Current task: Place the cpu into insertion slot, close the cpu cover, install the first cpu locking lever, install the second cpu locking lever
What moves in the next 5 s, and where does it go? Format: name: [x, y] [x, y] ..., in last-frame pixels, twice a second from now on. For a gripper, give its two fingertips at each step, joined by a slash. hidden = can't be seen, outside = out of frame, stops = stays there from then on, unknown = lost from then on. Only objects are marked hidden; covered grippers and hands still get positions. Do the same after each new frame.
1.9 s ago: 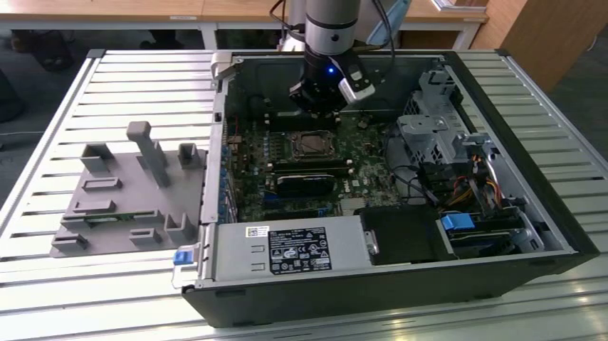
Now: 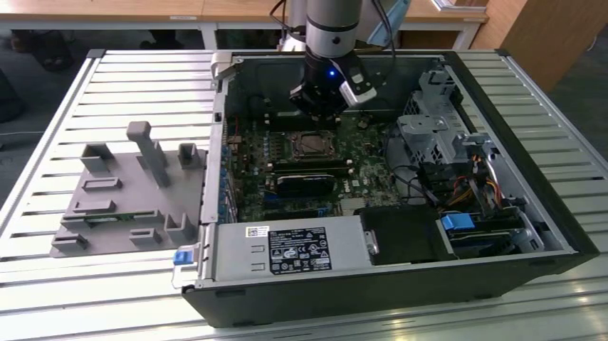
gripper: [321, 129]/[321, 129] [321, 130]/[321, 130] [321, 131]/[321, 131] [322, 131]/[321, 131] [322, 127]/[322, 127] [323, 125]/[322, 125] [324, 129]/[323, 129] [325, 135]/[324, 135] [326, 139]/[325, 140] [326, 143]/[326, 143] [327, 146]/[326, 146]

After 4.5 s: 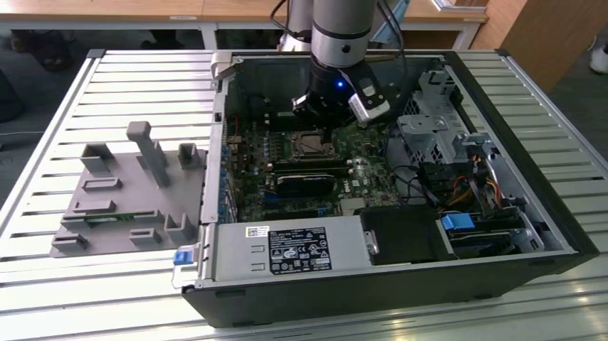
metal CPU locking lever: [330, 148] [329, 148] [328, 148] [327, 149] [323, 150] [320, 151] stops
gripper: [326, 143]/[326, 143] [327, 146]/[326, 146] [325, 147]/[325, 147] [323, 150]/[322, 150] [315, 151]/[315, 151] [311, 154]/[311, 154] stops

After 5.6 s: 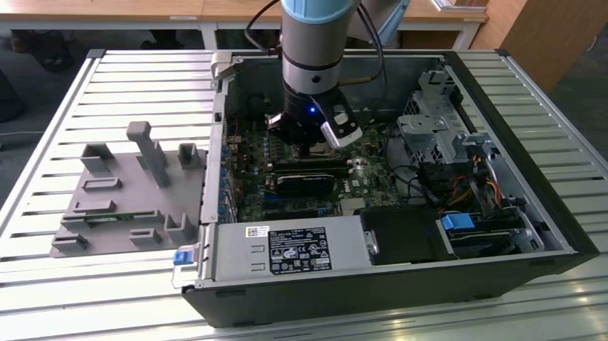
gripper: [305, 155]/[304, 155] [304, 157]/[304, 157] [304, 159]/[304, 159] [301, 160]/[300, 160] [299, 160]/[299, 160] [298, 159]/[297, 159] [296, 160]/[296, 160] stops

